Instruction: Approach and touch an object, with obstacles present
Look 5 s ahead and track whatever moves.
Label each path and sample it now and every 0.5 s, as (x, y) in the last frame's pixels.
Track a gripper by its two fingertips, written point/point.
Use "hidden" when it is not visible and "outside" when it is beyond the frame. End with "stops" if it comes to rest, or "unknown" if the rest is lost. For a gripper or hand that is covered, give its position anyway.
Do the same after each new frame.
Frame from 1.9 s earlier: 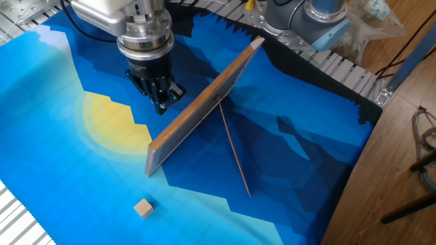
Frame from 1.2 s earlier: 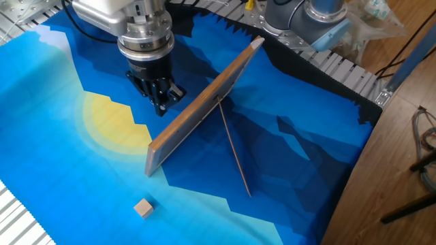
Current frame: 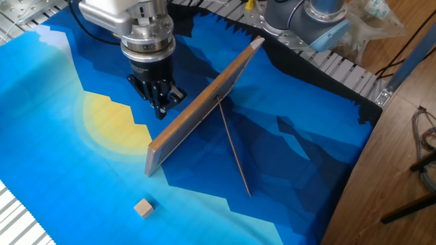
gripper: (162, 114)/(161, 114) (159, 114)/(159, 113) (166, 118)/(166, 117) (158, 109)/(158, 109) (155, 94)/(155, 94) (158, 91)/(158, 91) (159, 92)/(158, 92) (157, 96)/(156, 95) (163, 95)/(163, 95) (166, 90)/(166, 90) (152, 105)/(152, 105)

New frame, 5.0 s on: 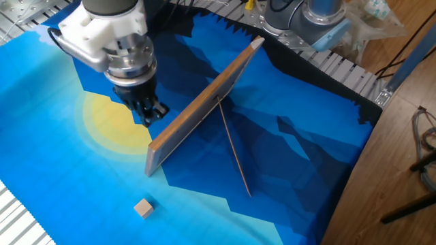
gripper: (148, 122)/(148, 122) (148, 125)/(148, 125) (128, 136)/(128, 136) (116, 158)/(115, 158) (118, 164)/(117, 164) (114, 173)/(114, 173) (115, 192)/(115, 191) (122, 203)/(122, 203) (123, 207)/(123, 207) (130, 207)/(130, 207) (132, 205)/(131, 204)

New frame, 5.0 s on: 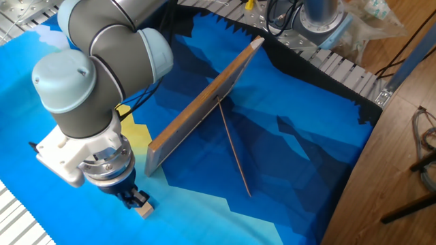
small wooden cube: (144, 208) (144, 208) (145, 209) (146, 209) (151, 211) (156, 213) stops
gripper: (132, 205)/(131, 205) (131, 204)/(130, 204) (132, 207)/(132, 206) (133, 208)/(133, 207) (140, 210)/(139, 210) (145, 213)/(145, 213) (133, 206)/(132, 206) (115, 189)/(115, 189) (119, 154)/(118, 154) (133, 134)/(132, 134) (138, 139)/(138, 139)

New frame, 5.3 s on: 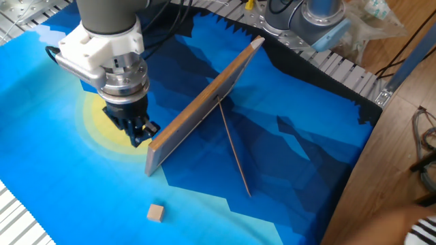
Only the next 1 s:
gripper: (138, 142)/(137, 142) (146, 111)/(146, 111) (148, 94)/(148, 94)

